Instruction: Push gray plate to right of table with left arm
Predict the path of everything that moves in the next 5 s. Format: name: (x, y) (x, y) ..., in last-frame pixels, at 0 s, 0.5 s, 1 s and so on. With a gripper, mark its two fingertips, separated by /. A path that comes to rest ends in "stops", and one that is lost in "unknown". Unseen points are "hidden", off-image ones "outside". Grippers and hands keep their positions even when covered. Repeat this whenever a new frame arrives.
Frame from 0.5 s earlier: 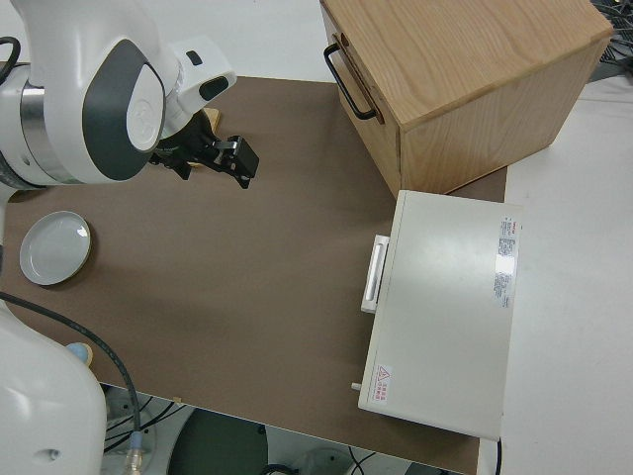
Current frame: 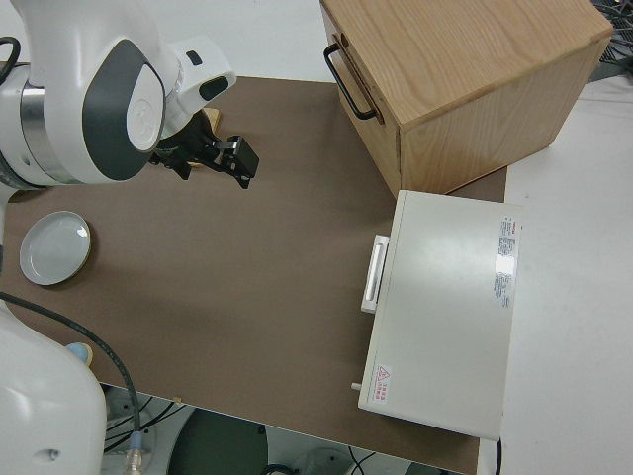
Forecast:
gray plate: (55, 248) (55, 248) (55, 248) (55, 248) (55, 248) (55, 248) (55, 248) (56, 248) (58, 247) (75, 252) (102, 261)
left gripper: outside outside outside outside outside outside (28, 249)/(2, 263) (29, 249)/(11, 259) (31, 249)/(24, 254) (47, 254)/(44, 257) (73, 264)/(70, 267)

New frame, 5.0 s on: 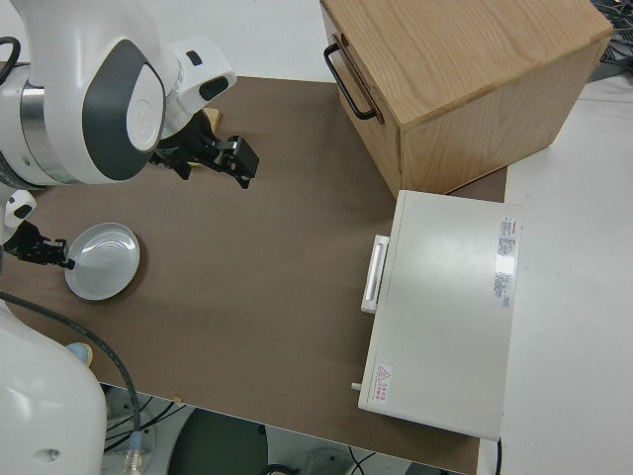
gray plate: (102, 261) (131, 269) (158, 275) (174, 275) (189, 274) (202, 274) (205, 274) stops
left gripper: (73, 264)/(70, 267) (101, 272)/(98, 276) (128, 279)/(125, 283) (142, 278)/(140, 282) (157, 277)/(155, 282) (167, 274)/(163, 279) (159, 261)/(144, 269) (150, 248)/(125, 258) outside outside outside

